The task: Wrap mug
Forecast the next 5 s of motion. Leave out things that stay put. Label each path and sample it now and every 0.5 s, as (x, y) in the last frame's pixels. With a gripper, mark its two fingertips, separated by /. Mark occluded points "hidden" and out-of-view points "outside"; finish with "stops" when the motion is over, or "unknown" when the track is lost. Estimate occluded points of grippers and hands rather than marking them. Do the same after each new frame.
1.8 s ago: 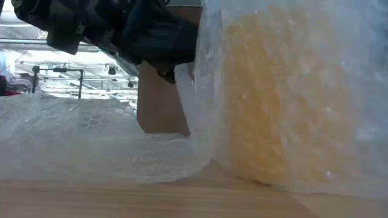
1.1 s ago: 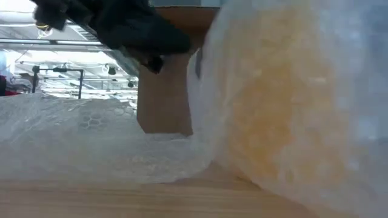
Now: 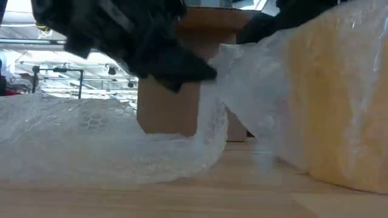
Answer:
yellow mug: (358, 97) (353, 92) (348, 87) (347, 85) (346, 82) (347, 80) (348, 79) (349, 80) (349, 82) (349, 82) (341, 82)
bubble wrap sheet: (327, 97) (324, 92) (322, 87) (323, 85) (324, 82) (329, 80) (334, 79) (336, 80) (336, 82) (336, 82) (331, 82)
left gripper: (216, 73)/(212, 78) (222, 71)/(217, 70) (230, 67)/(223, 61) (241, 53)/(235, 49) (252, 39)/(246, 36) (260, 24)/(254, 24) (269, 9)/(263, 11) (275, 2)/(269, 3) (279, 0)/(273, 0) (279, 0)/(273, 0) (268, 0)/(262, 0)
right gripper: (233, 51)/(239, 54) (223, 48)/(229, 51) (215, 45)/(221, 48) outside outside outside outside outside outside outside outside

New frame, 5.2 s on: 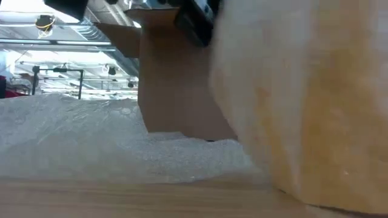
yellow mug: (336, 82) (306, 85) (299, 85) (292, 85) (288, 85) (288, 85) (278, 78) (273, 76) (273, 84) (273, 88) (273, 88)
bubble wrap sheet: (327, 82) (309, 85) (306, 85) (302, 85) (300, 85) (300, 85) (295, 82) (294, 82) (292, 88) (291, 91) (291, 91)
left gripper: (261, 0)/(255, 0) (239, 6)/(233, 9) (235, 19)/(229, 20) (230, 32)/(224, 30) (227, 39)/(221, 36) (227, 39)/(221, 36) (235, 42)/(229, 39) (234, 40)/(228, 37) (217, 21)/(211, 18) outside outside

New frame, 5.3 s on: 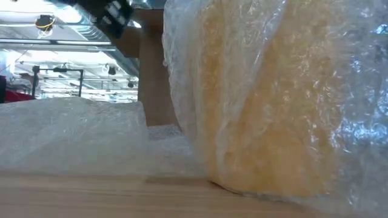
yellow mug: (273, 88) (276, 88) (282, 88) (279, 89) (262, 90) (225, 97) (205, 107) (204, 103) (204, 101) (208, 105) (207, 105)
bubble wrap sheet: (291, 91) (292, 91) (294, 91) (292, 91) (286, 90) (258, 92) (231, 99) (234, 94) (232, 89) (242, 98) (244, 100)
left gripper: (149, 0)/(139, 0) (114, 4)/(104, 6) (88, 0)/(76, 0) (80, 0)/(68, 0) (76, 0)/(64, 0) (75, 0)/(62, 0) (70, 0)/(58, 0) (67, 0)/(55, 0) stops
right gripper: outside outside outside outside outside (226, 49)/(225, 52) (209, 62)/(212, 65) (207, 58)/(210, 61) (201, 54)/(204, 57) (191, 48)/(197, 51) (198, 60)/(204, 63)

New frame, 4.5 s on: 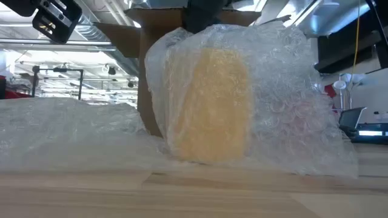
yellow mug: (208, 105) (207, 105) (207, 93) (213, 35) hidden hidden hidden hidden hidden hidden hidden
bubble wrap sheet: (242, 98) (244, 100) (247, 89) (253, 27) hidden hidden (212, 30) hidden hidden hidden hidden
open cardboard box: (192, 76) (192, 76) (192, 76) (192, 76) (192, 76) (192, 76) (192, 76) (196, 75) (201, 75) stops
left gripper: (67, 0)/(55, 0) (67, 0)/(55, 0) (67, 0)/(55, 0) (67, 0)/(55, 0) (67, 0)/(55, 0) (70, 0)/(58, 0) (108, 36)/(99, 41) (126, 67)/(118, 74) (122, 74)/(116, 77) (120, 73)/(115, 77) (117, 68)/(115, 74)
right gripper: (191, 48)/(197, 51) (198, 60)/(204, 63) (203, 70)/(209, 71) outside outside outside (206, 34)/(212, 36) (197, 65)/(203, 66) (195, 78)/(205, 78) (194, 64)/(208, 64) (203, 35)/(216, 35)

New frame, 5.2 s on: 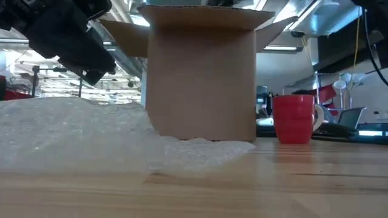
red mug with white handle: (295, 119) (295, 119) (295, 119) (295, 119) (295, 119) (295, 119) (295, 119) (295, 119) (295, 119) (297, 119) (303, 117)
left gripper: (114, 65)/(115, 73) (111, 56)/(109, 62) (107, 47)/(103, 51) (97, 48)/(100, 48) (104, 62)/(108, 60) (122, 92)/(119, 90) (117, 99)/(114, 97) (120, 95)/(118, 94) (119, 96)/(117, 95) (118, 97)/(115, 96) (108, 101)/(107, 100)
right gripper: (209, 21)/(221, 21) outside outside outside (371, 82)/(382, 82) (354, 92)/(365, 91) (332, 80)/(341, 80) (311, 81)/(318, 79) (293, 89)/(299, 87) (299, 104)/(298, 100) (303, 115)/(303, 109)

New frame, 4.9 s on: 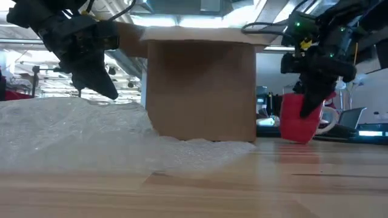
bubble wrap sheet: (102, 139) (102, 139) (107, 139) (136, 142) (164, 144) (146, 142) (142, 142) (142, 142) (142, 142) (146, 141) (158, 124)
red mug with white handle: (303, 118) (303, 111) (304, 98) (311, 66) (318, 33) (313, 33) (305, 34) (274, 46) (239, 85) (236, 105) (277, 103)
left gripper: (116, 98)/(114, 97) (74, 113)/(77, 111) (48, 125)/(57, 123) (91, 128)/(103, 122) (133, 132)/(149, 121) (146, 71)/(143, 68) (142, 101)/(143, 98) (131, 126)/(136, 123) (142, 121)/(146, 118) (127, 134)/(132, 131) (33, 127)/(42, 124)
right gripper: (303, 117)/(303, 111) (304, 107)/(304, 101) (306, 92)/(306, 86) (317, 56)/(315, 52) (327, 20)/(324, 18) (321, 21)/(318, 19) (314, 21)/(311, 18) (285, 28)/(283, 27) (247, 73)/(246, 67) (240, 100)/(240, 92) (284, 97)/(280, 90)

